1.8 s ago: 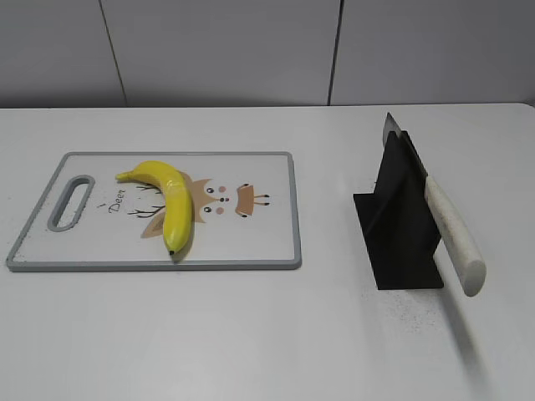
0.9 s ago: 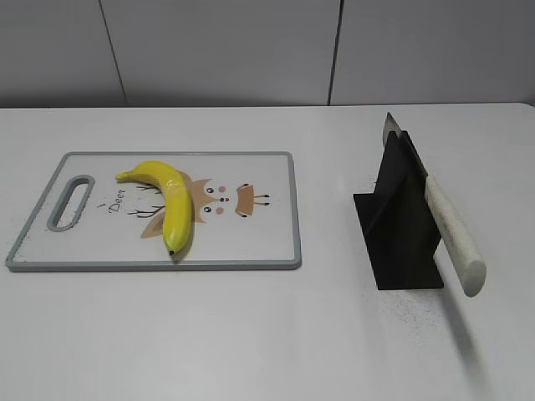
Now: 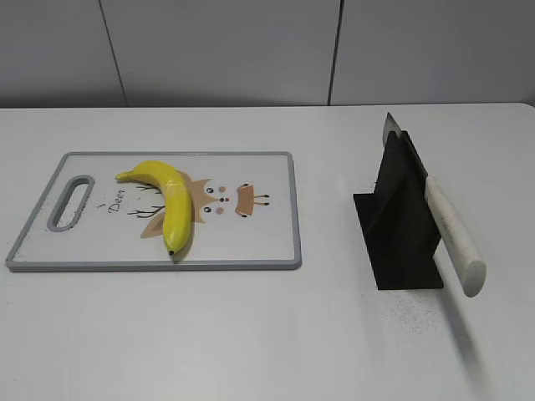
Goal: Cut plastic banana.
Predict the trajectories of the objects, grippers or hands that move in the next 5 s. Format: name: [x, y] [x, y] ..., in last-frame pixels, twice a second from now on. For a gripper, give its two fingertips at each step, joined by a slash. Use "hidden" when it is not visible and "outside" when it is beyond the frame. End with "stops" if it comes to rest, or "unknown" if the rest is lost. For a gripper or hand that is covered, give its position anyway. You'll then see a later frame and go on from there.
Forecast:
cleaver knife with white handle: [435, 202] [435, 202] [435, 202] [435, 202] [437, 199] [449, 180] [440, 117] [390, 72] [304, 73] [232, 77] [210, 82]
robot's left gripper: outside outside outside outside outside outside outside outside outside [51, 10]/[43, 67] [106, 68]/[96, 111]
robot's right gripper: outside outside [466, 206]/[523, 199] [421, 259]/[471, 253] [433, 263]/[450, 262] [448, 231]/[467, 232] [471, 161]/[491, 160] [451, 77]/[465, 69] [350, 55]/[355, 45] [301, 82]/[300, 71] [271, 89]/[270, 79]

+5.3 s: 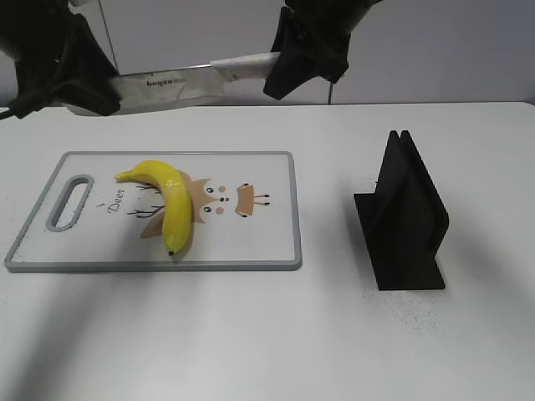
cleaver knife with white handle: [202, 84] [207, 118] [212, 151] [215, 173] [213, 147] [214, 104] [249, 107] [269, 59] [310, 22] [387, 73] [437, 142]
robot's left gripper: [114, 79]/[107, 114] [116, 106]/[116, 107] [134, 178]/[134, 179] [141, 194]/[141, 195] [136, 159]/[136, 161] [123, 119]/[123, 120] [125, 55]/[146, 101] outside/[42, 39] outside outside outside
robot's right gripper: [269, 89]/[269, 79] [264, 96]/[264, 87] [268, 176]/[269, 168] [270, 189]/[272, 180] [278, 158]/[279, 149] [285, 114]/[286, 103] [297, 112]/[299, 103] [305, 79]/[311, 71] [331, 29]/[344, 26] [408, 95]/[424, 92] [471, 185]/[489, 182]

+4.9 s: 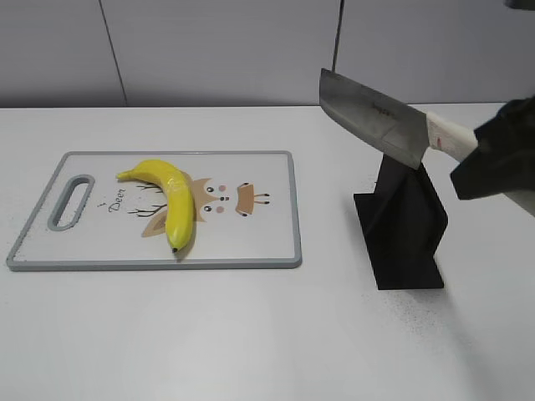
cleaver knife with white handle: [431, 139] [467, 157] [489, 161] [485, 161] [472, 166] [459, 173] [450, 192] [438, 211] stops
robot's right gripper: [463, 174]/[480, 172] [512, 222]/[530, 220] outside [484, 208]/[503, 209] [466, 205]/[484, 206] [467, 199]/[485, 200] [456, 219]/[473, 220] [423, 225]/[485, 227] [466, 186]/[533, 169] outside outside

